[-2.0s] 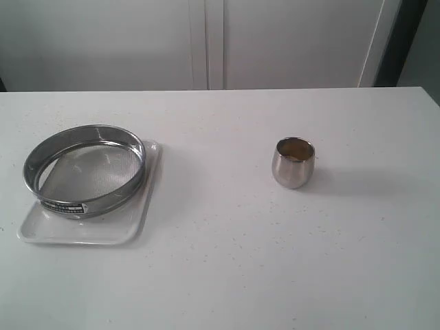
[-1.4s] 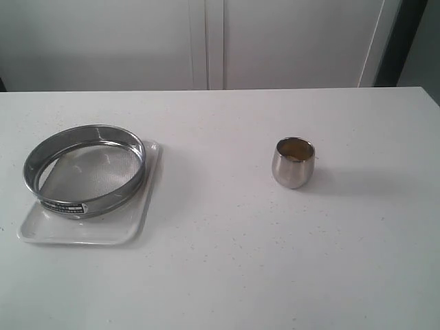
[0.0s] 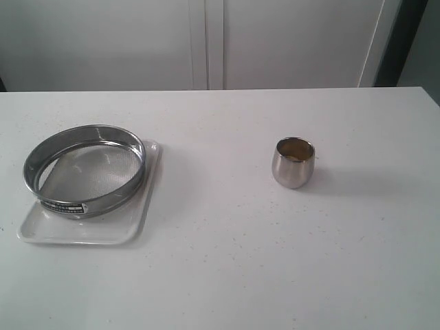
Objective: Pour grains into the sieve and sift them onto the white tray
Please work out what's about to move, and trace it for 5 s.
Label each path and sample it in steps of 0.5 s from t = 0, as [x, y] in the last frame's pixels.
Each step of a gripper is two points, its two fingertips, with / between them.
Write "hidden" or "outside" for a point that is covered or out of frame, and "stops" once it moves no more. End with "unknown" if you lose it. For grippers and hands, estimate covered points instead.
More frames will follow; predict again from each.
robot's right gripper: outside outside outside outside [423, 130]/[423, 130] [371, 163]/[371, 163] [335, 178]/[335, 178] [323, 189]/[323, 189] [295, 200]/[338, 181] [290, 188]/[336, 168] [281, 187]/[324, 169]

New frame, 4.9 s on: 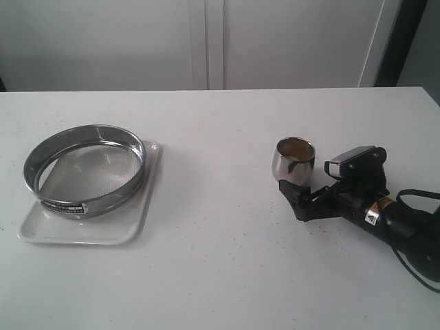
small steel cup: [294, 162] [294, 162] [294, 162] [294, 162] [294, 162] [293, 162] [291, 159] [292, 153] [280, 119] [256, 98] [209, 84]
robot's right gripper: [282, 184]/[325, 167] [276, 182]/[317, 163] [271, 167]/[311, 146] [268, 166]/[306, 147] [267, 172]/[304, 153] [265, 167]/[294, 151] [264, 164]/[291, 153] [265, 157]/[293, 145] [252, 127]/[281, 109] [227, 113]/[258, 92] [186, 98]/[218, 75]

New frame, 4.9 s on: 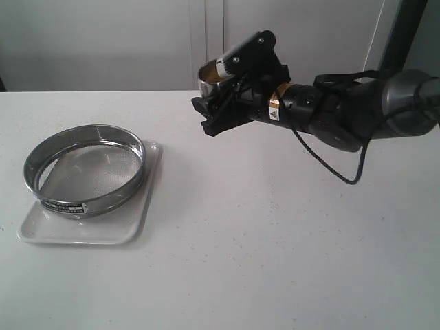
small steel cup: [219, 85] [173, 80] [136, 86] [114, 100] [101, 113] [102, 115] hidden [102, 113] [103, 114] stops
robot's right gripper: [194, 102]/[226, 79] [152, 95]/[186, 69] [122, 106]/[156, 75] [92, 122]/[123, 86] [96, 137]/[125, 102] [101, 137]/[129, 103] [98, 135]/[122, 98] [99, 133]/[110, 92] [101, 137]/[99, 96] [94, 133]/[85, 92] [115, 127]/[104, 87]

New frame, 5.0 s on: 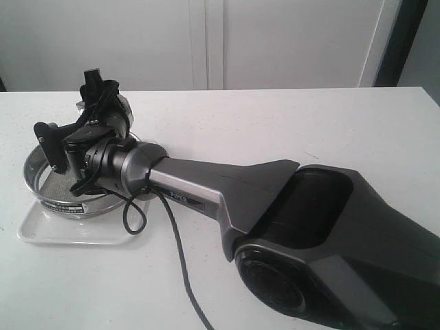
robot's right gripper: [115, 127]/[104, 87] [118, 127]/[104, 87] [116, 127]/[97, 89] [119, 141]/[93, 108] [120, 134]/[87, 107] [119, 124]/[85, 99] [117, 127]/[83, 100] [120, 129]/[88, 101] [114, 134]/[92, 98] [91, 102]/[104, 58] [81, 128]/[110, 91]

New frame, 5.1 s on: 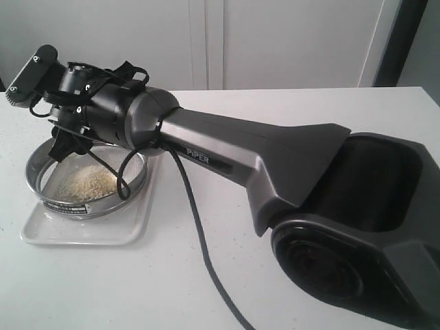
small steel cup: hidden hidden [91, 105] [113, 94] [164, 88] [239, 83] [292, 104] [293, 120] [299, 141] [291, 142] [282, 146]
robot's right gripper: [80, 129]/[110, 94] [78, 120]/[119, 96] [61, 117]/[105, 101] [82, 113]/[126, 97] [134, 102]/[177, 88] [212, 91]/[255, 80] [264, 109]/[307, 100] [268, 120]/[307, 112] [273, 143]/[310, 137] [267, 142]/[303, 137] [258, 149]/[292, 140]

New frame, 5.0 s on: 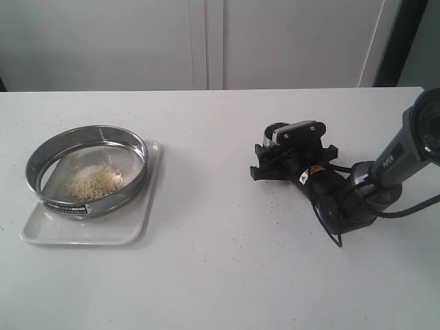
robot's right gripper: [258, 149]/[292, 140] [253, 154]/[296, 142] [252, 152]/[297, 139] [254, 123]/[302, 111] [258, 107]/[310, 95] [279, 102]/[310, 97] [298, 110]/[307, 109] [320, 132]/[320, 132] [345, 168]/[345, 168] [377, 163]/[377, 163] [419, 142]/[419, 142]

